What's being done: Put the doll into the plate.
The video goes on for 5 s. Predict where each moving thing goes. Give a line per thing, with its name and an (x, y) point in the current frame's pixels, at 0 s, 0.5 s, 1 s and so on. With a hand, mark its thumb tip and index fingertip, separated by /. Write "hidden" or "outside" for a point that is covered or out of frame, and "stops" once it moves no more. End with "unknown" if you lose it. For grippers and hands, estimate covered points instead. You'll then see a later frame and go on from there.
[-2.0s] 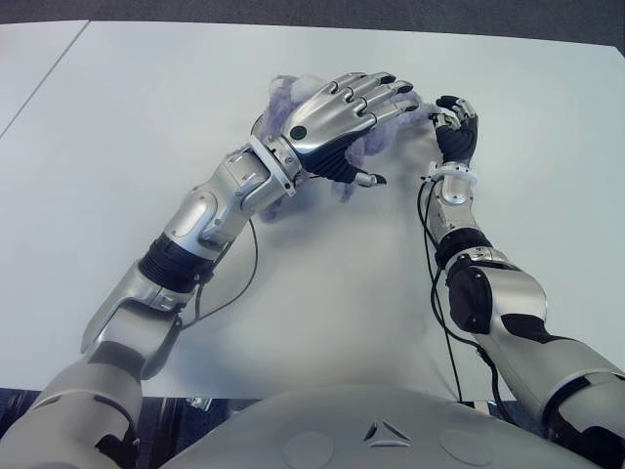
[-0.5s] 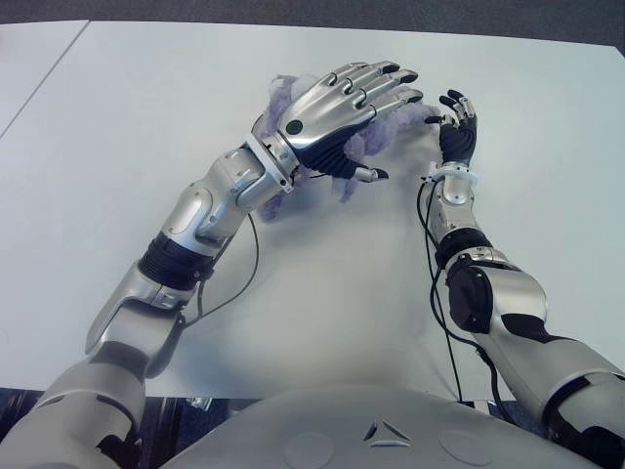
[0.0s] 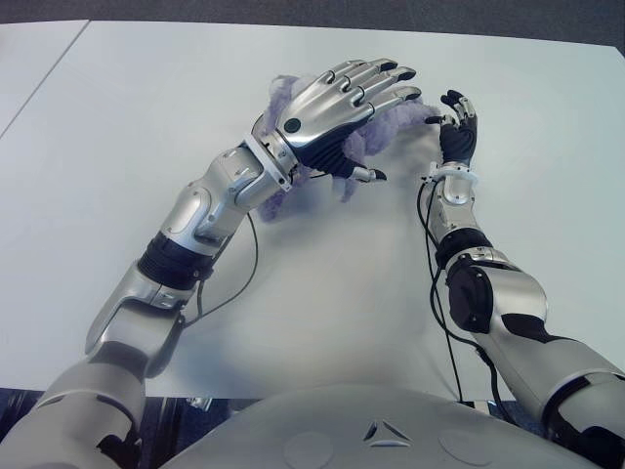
left robot hand: (386, 177)/(420, 92) (385, 183)/(423, 99) (384, 182)/(425, 95) (376, 178)/(416, 91) (356, 178)/(400, 92) (325, 156)/(366, 68) (300, 138)/(332, 53) (277, 141)/(300, 64) (261, 149)/(277, 78) (252, 154)/(264, 88) (249, 147)/(257, 82)
right robot hand: (425, 120)/(441, 98) (424, 120)/(437, 100) (424, 118)/(428, 106) (425, 117)/(428, 106) (425, 116)/(429, 105) (425, 116)/(428, 105) (424, 116)/(429, 102) stops

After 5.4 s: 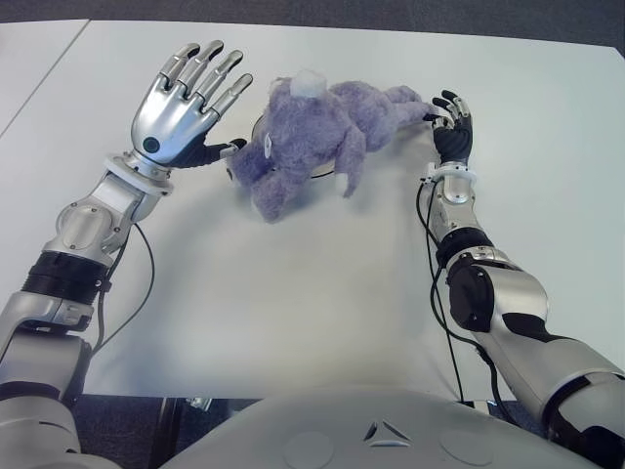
left robot hand: (246, 142)/(251, 78) (235, 135)/(237, 70) (226, 127)/(221, 62) (217, 125)/(208, 59) (213, 120)/(203, 55) (212, 114)/(203, 50) (210, 113)/(202, 51) (207, 115)/(196, 57) (222, 124)/(204, 63) (234, 128)/(212, 69) (241, 132)/(219, 77)

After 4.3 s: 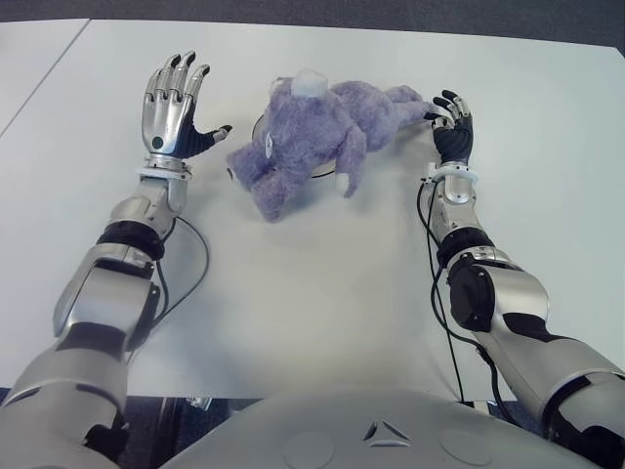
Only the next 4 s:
left robot hand: (231, 127)/(209, 66) (238, 130)/(216, 74) (245, 133)/(223, 79) (246, 134)/(227, 79) (246, 136)/(225, 80) (247, 137)/(225, 84) (249, 139)/(226, 87) (252, 140)/(230, 87) (255, 141)/(234, 87)

